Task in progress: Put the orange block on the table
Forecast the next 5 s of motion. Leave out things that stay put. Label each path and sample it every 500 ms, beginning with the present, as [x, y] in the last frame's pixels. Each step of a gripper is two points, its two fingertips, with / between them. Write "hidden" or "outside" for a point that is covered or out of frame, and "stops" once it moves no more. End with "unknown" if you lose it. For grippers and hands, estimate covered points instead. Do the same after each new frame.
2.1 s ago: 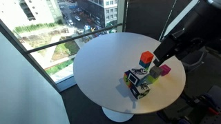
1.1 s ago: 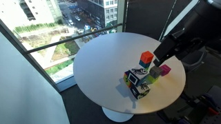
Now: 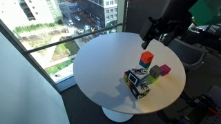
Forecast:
gripper: [165, 45]/[145, 48] [163, 40]/[144, 44] [161, 39]/[145, 43] [159, 39]/[146, 44] [159, 38]/[146, 42] [158, 39]/[146, 43] [159, 39]/[146, 43] [161, 41]/[148, 45] [158, 44]/[146, 48] [157, 49]/[146, 53] [155, 51]/[144, 55]

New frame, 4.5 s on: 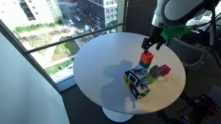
orange block: [147, 57] [147, 57] [147, 57] [147, 57] [148, 56] [152, 51] [156, 51] [159, 52] [159, 54] stops
gripper: [157, 49]/[146, 53] [155, 51]/[144, 55] [153, 53]/[142, 57] [150, 56]/[143, 58] [151, 54]/[145, 56] [155, 49]/[149, 51] [159, 49]/[153, 51] [162, 51]/[156, 53] [161, 53]/[156, 55] stops

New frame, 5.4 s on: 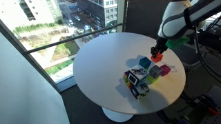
orange block: [157, 57] [156, 60] [156, 61] [156, 63] [155, 63] stops
gripper: [159, 55]/[154, 57] [158, 58]/[153, 60] [159, 60]/[153, 62] [158, 61]/[153, 63] [157, 61]/[152, 63] [156, 60]/[151, 62] [158, 59]/[151, 62] [160, 57]/[151, 61] [162, 55]/[153, 58] [168, 53]/[158, 56] [174, 50]/[164, 54]

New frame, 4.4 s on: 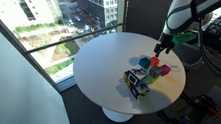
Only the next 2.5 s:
gripper: [166, 53]/[157, 57] [173, 50]/[163, 54] [181, 46]/[170, 51] [187, 40]/[176, 44] [190, 33]/[179, 38] [191, 33]/[180, 36]

